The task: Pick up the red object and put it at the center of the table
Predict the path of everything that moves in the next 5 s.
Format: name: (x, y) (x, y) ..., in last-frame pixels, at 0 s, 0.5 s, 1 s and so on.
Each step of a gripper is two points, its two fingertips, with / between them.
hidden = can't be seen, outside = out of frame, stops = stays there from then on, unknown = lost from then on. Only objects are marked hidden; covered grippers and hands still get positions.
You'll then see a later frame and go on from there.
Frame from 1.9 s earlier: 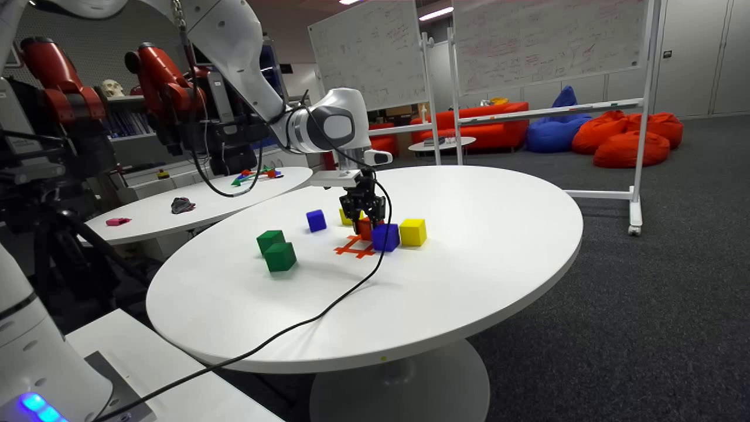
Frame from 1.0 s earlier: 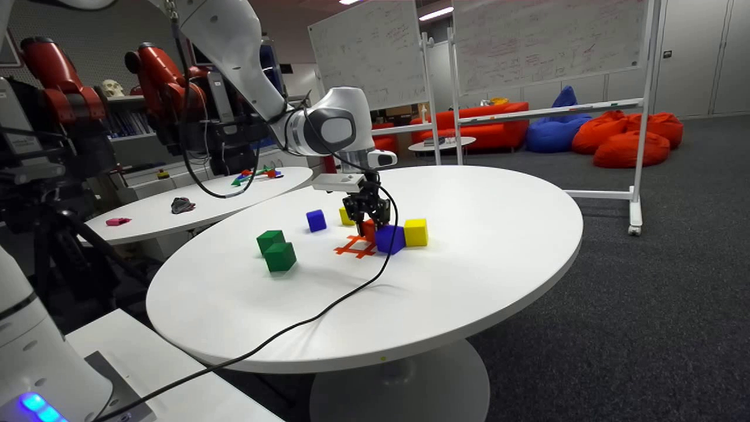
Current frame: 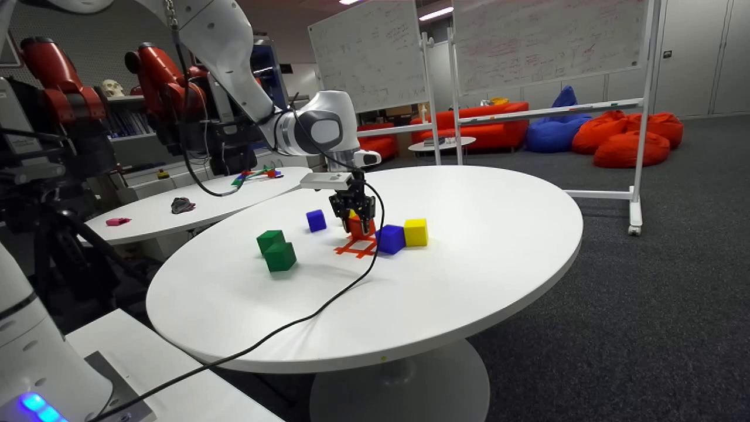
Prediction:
gripper: (367, 234)/(351, 232) (369, 235)/(353, 233) (373, 236)/(357, 234) (374, 237)/(358, 234) (374, 237)/(358, 234) (374, 237)/(358, 234) (374, 236)/(359, 234) (377, 239)/(361, 235) (379, 241)/(364, 238) (379, 242)/(362, 239) (372, 250)/(356, 247)

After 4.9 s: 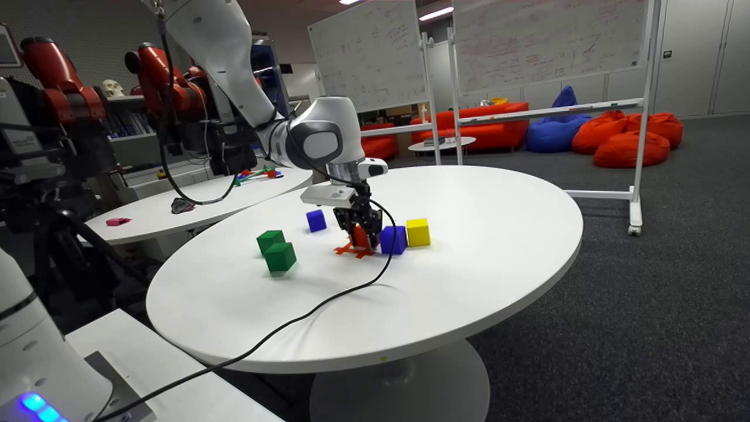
gripper: (374, 249)/(358, 245) (370, 254)/(352, 251) (373, 253)/(347, 248) (373, 253)/(347, 248) (373, 253)/(347, 248) (373, 253)/(347, 248) (373, 253)/(347, 248) (373, 252)/(346, 247) (372, 244)/(345, 240) (361, 232)/(333, 230) (354, 221)/(326, 221)

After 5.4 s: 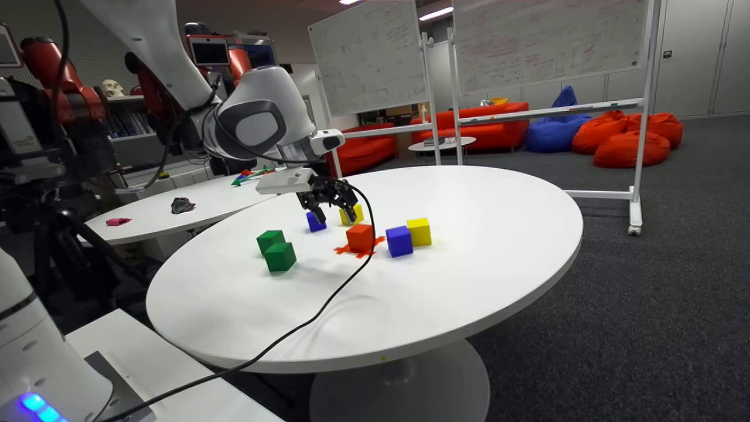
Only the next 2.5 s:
gripper: (354, 222)/(325, 222) (353, 217)/(324, 218) (345, 200)/(316, 203) (332, 186)/(303, 191) stops

